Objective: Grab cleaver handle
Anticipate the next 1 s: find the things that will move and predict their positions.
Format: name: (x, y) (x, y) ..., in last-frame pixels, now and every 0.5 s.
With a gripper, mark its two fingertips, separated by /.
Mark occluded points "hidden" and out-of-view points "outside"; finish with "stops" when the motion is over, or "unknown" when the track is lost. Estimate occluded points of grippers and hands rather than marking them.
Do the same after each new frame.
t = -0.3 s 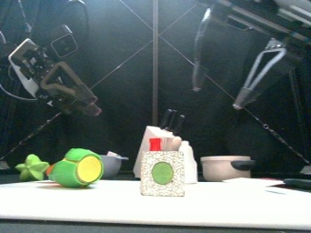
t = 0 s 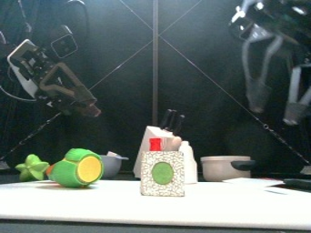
right gripper: (257, 112)/(290, 124) (295, 177)/(309, 182) (296, 186)/(305, 189)

